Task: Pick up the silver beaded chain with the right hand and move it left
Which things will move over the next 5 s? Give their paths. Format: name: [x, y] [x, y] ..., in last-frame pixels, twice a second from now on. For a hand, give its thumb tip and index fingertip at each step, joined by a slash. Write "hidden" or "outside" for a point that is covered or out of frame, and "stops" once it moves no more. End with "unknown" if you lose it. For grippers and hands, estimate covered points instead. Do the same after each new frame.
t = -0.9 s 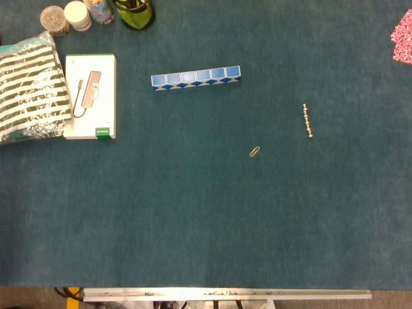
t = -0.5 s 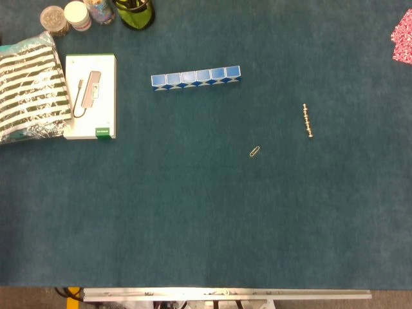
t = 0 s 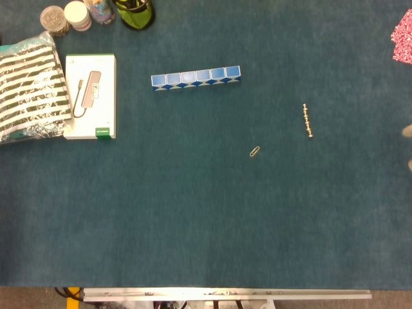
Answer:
silver beaded chain: [308, 120] [308, 120] [308, 120] [308, 120] [308, 120] [308, 120] [303, 123] [294, 128] stops
right robot hand: [411, 164]/[404, 133] [386, 138]/[366, 125] [355, 122]/[337, 113] [335, 116]/[322, 110] [330, 114]/[320, 109] [323, 113]/[313, 108] [310, 120]/[300, 114] [296, 128]/[284, 122] [294, 128]/[280, 107] [300, 139]/[283, 109] [297, 136]/[289, 121]

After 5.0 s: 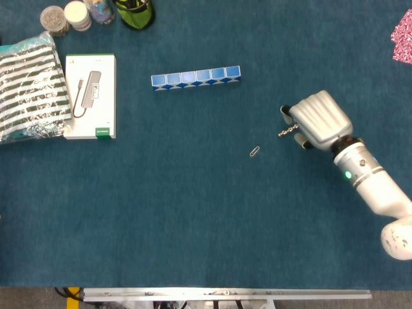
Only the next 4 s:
silver beaded chain: [294, 128] [294, 128] [294, 128] [294, 128] [295, 128] [295, 129] [287, 136] [276, 146] [268, 154]
right robot hand: [297, 136]/[289, 122] [296, 138]/[290, 125] [288, 139]/[282, 127] [285, 137]/[280, 129] [285, 137]/[282, 130] [286, 138]/[282, 132] [277, 146]/[273, 139] [265, 156]/[262, 149] [256, 164]/[252, 156]

